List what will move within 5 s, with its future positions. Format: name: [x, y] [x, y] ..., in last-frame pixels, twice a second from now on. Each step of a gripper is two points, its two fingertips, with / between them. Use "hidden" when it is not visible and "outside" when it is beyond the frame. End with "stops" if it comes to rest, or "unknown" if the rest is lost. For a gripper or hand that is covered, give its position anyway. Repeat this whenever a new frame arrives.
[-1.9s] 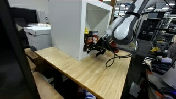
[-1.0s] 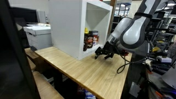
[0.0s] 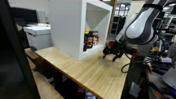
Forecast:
gripper: [113, 60]/[104, 58] [114, 61]/[105, 58] [114, 59]/[104, 56] [113, 60]/[104, 56] [117, 63]/[107, 61] [118, 63]/[108, 61] [118, 63]/[108, 61] [117, 63]/[108, 61] [117, 63]/[108, 61] [118, 66]/[108, 65] [121, 68]/[110, 66]

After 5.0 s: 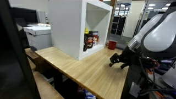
gripper: [121, 68]/[110, 66] [124, 68]/[114, 66] [127, 67]/[117, 66] [131, 67]/[121, 67] [133, 66]/[124, 66] [136, 67]/[127, 68] [137, 66]/[128, 68] [134, 62]/[126, 63] [134, 59]/[126, 61] [134, 59]/[127, 60] [134, 58]/[127, 60]

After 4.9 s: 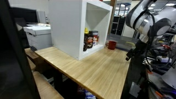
gripper: [134, 58]/[127, 60] [134, 58]/[127, 60] [134, 58]/[127, 60] [134, 58]/[127, 60] [134, 58]/[127, 60] [134, 58]/[127, 60] [134, 57]/[126, 59] [133, 56]/[127, 59] [133, 55]/[128, 58] [134, 54]/[130, 58] [135, 54]/[131, 58]

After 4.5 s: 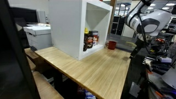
gripper: [134, 54]/[130, 58] [135, 54]/[131, 58] [135, 54]/[131, 58] [135, 54]/[131, 58] [134, 54]/[130, 58] [133, 54]/[129, 58] [133, 53]/[128, 57] [133, 52]/[128, 56] [133, 51]/[128, 54] [133, 49]/[127, 52] [132, 49]/[127, 51]

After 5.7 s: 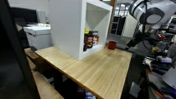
gripper: [132, 47]/[126, 49] [132, 45]/[126, 47] [132, 44]/[126, 46] [133, 43]/[126, 44] [134, 40]/[127, 41] [134, 36]/[127, 37] [134, 37]/[127, 37] [134, 37]/[127, 37] [134, 36]/[128, 38] [133, 34]/[126, 37] [133, 34]/[127, 37]

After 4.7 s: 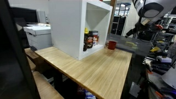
gripper: [132, 34]/[126, 37] [133, 34]/[127, 37] [133, 34]/[127, 37] [132, 33]/[126, 36] [127, 33]/[122, 36] [125, 36]/[121, 39] [124, 37]/[120, 41] [123, 38]/[120, 42] [122, 38]/[121, 42] [121, 37]/[120, 42] [119, 38]/[119, 43]

